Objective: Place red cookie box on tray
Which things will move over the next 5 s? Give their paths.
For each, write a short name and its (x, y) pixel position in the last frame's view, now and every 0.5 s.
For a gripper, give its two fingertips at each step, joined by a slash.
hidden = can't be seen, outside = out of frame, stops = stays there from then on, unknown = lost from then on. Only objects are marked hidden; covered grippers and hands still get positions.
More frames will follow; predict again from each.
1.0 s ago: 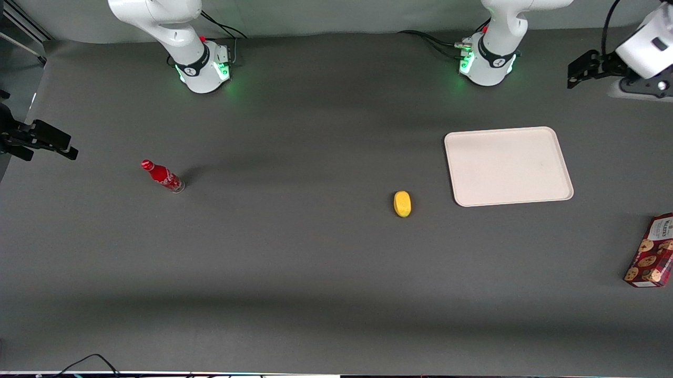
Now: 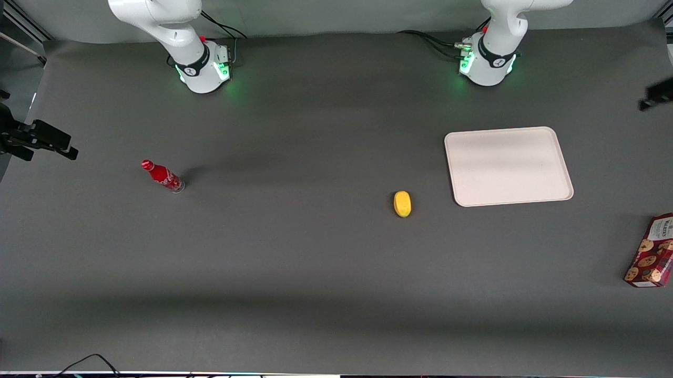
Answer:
red cookie box: (655, 250) (655, 250) (655, 250) (655, 250) (655, 250) (672, 238) hidden hidden (620, 116) (572, 145) (557, 156)
gripper: (641, 108)/outside outside (661, 245)/outside (635, 263)/(672, 279) (633, 269)/(649, 276) (672, 244)/outside outside outside (599, 156)/(613, 155) (560, 175)/(572, 174) (549, 181)/(574, 179)

